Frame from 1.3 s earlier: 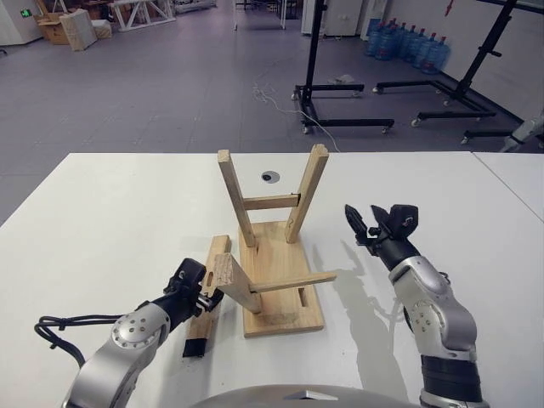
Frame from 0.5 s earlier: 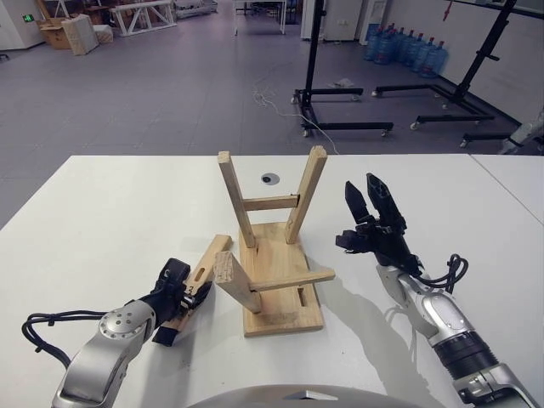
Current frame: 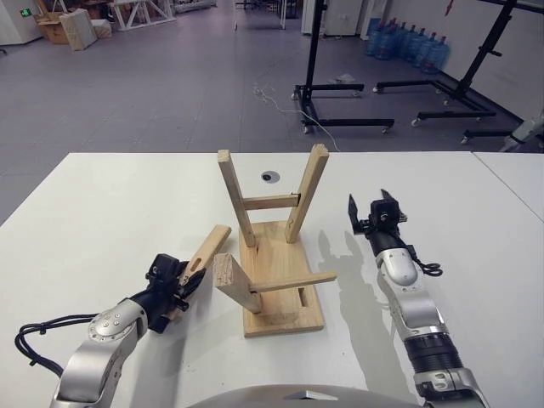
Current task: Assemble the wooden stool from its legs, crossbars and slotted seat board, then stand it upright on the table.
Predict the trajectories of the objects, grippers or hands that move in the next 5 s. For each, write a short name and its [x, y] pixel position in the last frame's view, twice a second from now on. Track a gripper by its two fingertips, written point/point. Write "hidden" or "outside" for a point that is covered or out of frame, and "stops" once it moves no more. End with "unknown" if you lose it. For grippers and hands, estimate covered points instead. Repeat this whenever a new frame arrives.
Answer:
wooden leg with black tip: [191, 278] [215, 257] [238, 236] [262, 218] [287, 211] [312, 225] [329, 251] [333, 250] [337, 248] [332, 245] [332, 248]
wooden stool: [275, 248] [275, 248] [275, 248] [275, 248] [275, 248] [275, 248] [273, 246] [268, 241] [263, 235] stops
left gripper: [189, 262]/[206, 269] [210, 243]/[223, 255] [231, 225]/[241, 241] [244, 208]/[252, 226] [225, 195]/[235, 211] [190, 183]/[200, 196] [155, 179]/[164, 188] [156, 184]/[165, 194] [156, 190]/[166, 199] [166, 192]/[175, 202] [169, 193]/[179, 203]
right gripper: [350, 194]/[382, 189] [320, 193]/[337, 187] [290, 193]/[293, 185] [272, 191]/[263, 182] [299, 183]/[293, 176] [321, 198]/[317, 190] [332, 229]/[329, 218] [337, 236]/[334, 221] [343, 243]/[339, 224] [333, 246]/[328, 222] [332, 252]/[326, 227]

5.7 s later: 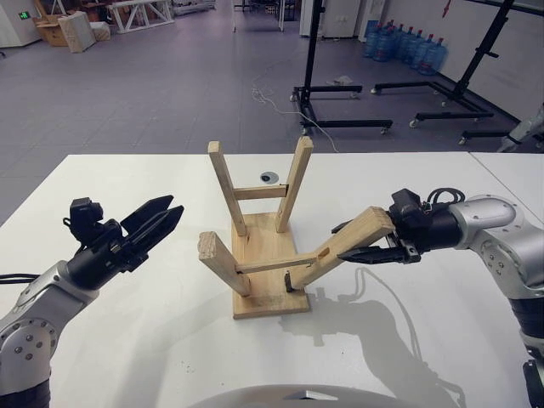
wooden leg with black tip: [335, 252] [338, 252] [331, 246] [329, 245] [327, 246] [319, 246] [310, 245] [301, 245] [290, 248] [288, 241] [295, 237]
wooden stool: [263, 235] [263, 235] [263, 235] [259, 232] [259, 232] [255, 230] [249, 229] [244, 231] [236, 234] stops
left gripper: [173, 196]/[184, 206] [177, 204]/[188, 214] [181, 208]/[192, 218] [181, 209]/[192, 219] [182, 211]/[194, 222] [184, 212]/[195, 223] [184, 213]/[195, 223] [184, 213]/[195, 223] [182, 216]/[196, 225] [179, 226]/[193, 233] [172, 237]/[189, 244]
right gripper: [337, 256]/[332, 230] [341, 254]/[335, 230] [332, 248]/[327, 225] [331, 248]/[326, 226] [329, 251]/[323, 227] [320, 253]/[315, 229] [310, 252]/[304, 228] [301, 253]/[295, 229] [289, 257]/[283, 230] [296, 244]/[292, 208] [327, 186]/[328, 152]

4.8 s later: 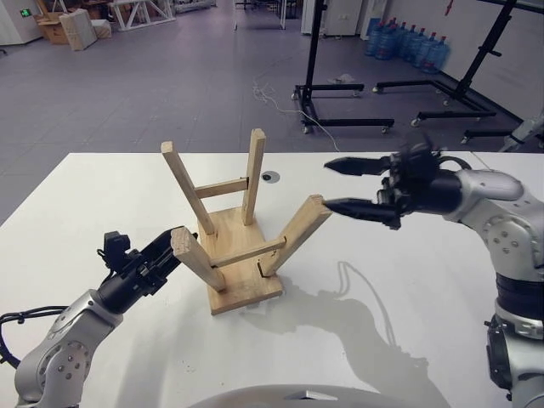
wooden leg with black tip: [292, 239] [301, 234] [301, 234] [301, 234] [299, 229] [299, 229] [305, 228] [303, 223] stops
left gripper: [184, 227]/[197, 234] [156, 252]/[176, 259] [188, 258]/[213, 276] [210, 262]/[235, 283] [217, 262]/[236, 279] [220, 258]/[237, 277] [223, 254]/[238, 273] [221, 248]/[236, 267] stops
right gripper: [322, 202]/[324, 165] [334, 161]/[335, 133] [330, 158]/[328, 132] [326, 156]/[322, 130] [306, 165]/[308, 133] [264, 183]/[279, 139] [257, 211]/[266, 171] [254, 218]/[260, 181] [265, 190]/[282, 149] [309, 84]/[360, 34] [306, 160]/[336, 136]

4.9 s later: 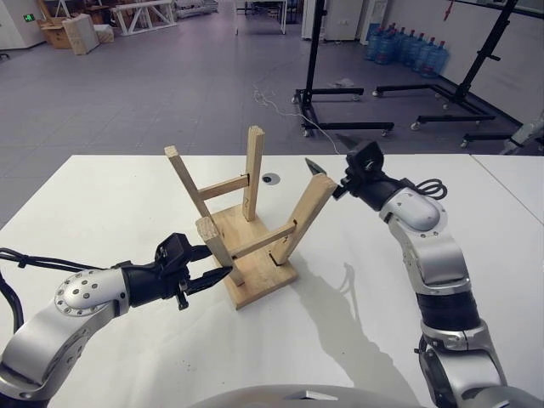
wooden leg with black tip: [300, 222] [297, 223] [294, 225] [293, 225] [291, 226] [290, 227] [289, 228] [285, 228] [284, 226] [274, 250] [266, 266]
wooden stool: [244, 224] [242, 224] [240, 224] [240, 224] [239, 224] [238, 225] [238, 225] [238, 220] [240, 217] [237, 227] [235, 234]
left gripper: [218, 248]/[233, 267] [216, 249]/[231, 268] [214, 250]/[229, 269] [213, 249]/[228, 269] [212, 249]/[228, 269] [210, 248]/[226, 269] [206, 249]/[223, 270] [198, 244]/[214, 267] [189, 239]/[207, 261] [170, 264]/[191, 279] [185, 284]/[208, 298]
right gripper: [305, 157]/[337, 134] [308, 171]/[336, 145] [313, 174]/[336, 146] [329, 132]/[342, 104] [345, 90]/[348, 63] [338, 96]/[341, 73] [298, 175]/[315, 160] [294, 197]/[314, 187] [294, 187]/[316, 176] [272, 217]/[288, 194] [273, 225]/[285, 198]

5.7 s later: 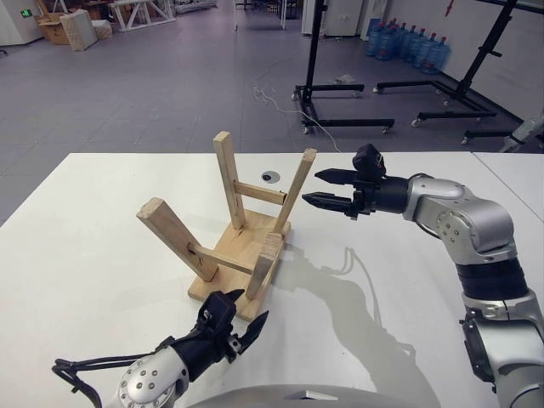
wooden leg with black tip: [265, 267] [265, 267] [250, 269] [224, 270] [206, 263] [201, 259] [199, 256] [200, 260] [196, 258] [187, 249] [180, 241]
wooden stool: [235, 234] [235, 234] [243, 235] [252, 236] [247, 233] [249, 234] [255, 249] [261, 274] [256, 280] [243, 269] [233, 261]
left gripper: [245, 290]/[269, 310] [249, 276]/[269, 290] [240, 275]/[258, 285] [223, 278]/[241, 288] [212, 271]/[228, 282] [208, 269]/[225, 281] [209, 273]/[225, 287] [207, 285]/[222, 296] [201, 285]/[215, 294] [193, 275]/[207, 283] [175, 259]/[184, 270]
right gripper: [302, 196]/[314, 174] [300, 194]/[313, 172] [309, 202]/[318, 179] [321, 222]/[323, 198] [311, 255]/[311, 231] [298, 254]/[299, 235] [309, 262]/[309, 246] [322, 278]/[321, 265] [324, 276]/[326, 264] [316, 256]/[324, 247] [322, 235]/[328, 229]

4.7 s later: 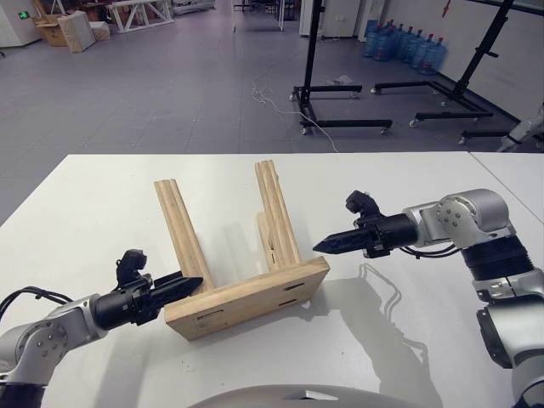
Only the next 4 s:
wooden leg with black tip: [184, 245] [178, 239] [178, 240] [178, 240] [180, 235] [197, 221] [217, 214] [215, 218] [200, 210]
wooden stool: [238, 264] [230, 258] [230, 258] [230, 258] [233, 256] [254, 252] [274, 247] [261, 231] [246, 220]
left gripper: [190, 271]/[204, 279] [164, 251]/[170, 263] [148, 305]/[152, 340] [175, 291]/[184, 329] [180, 295]/[194, 318] [184, 286]/[200, 299] [192, 255]/[204, 255] [192, 209]/[197, 190] [177, 202]/[181, 182]
right gripper: [313, 248]/[324, 241] [329, 226]/[331, 221] [316, 285]/[315, 253] [298, 285]/[297, 253] [302, 280]/[304, 258] [337, 262]/[337, 248] [366, 230]/[365, 229] [330, 195]/[332, 213] [344, 187]/[332, 199]

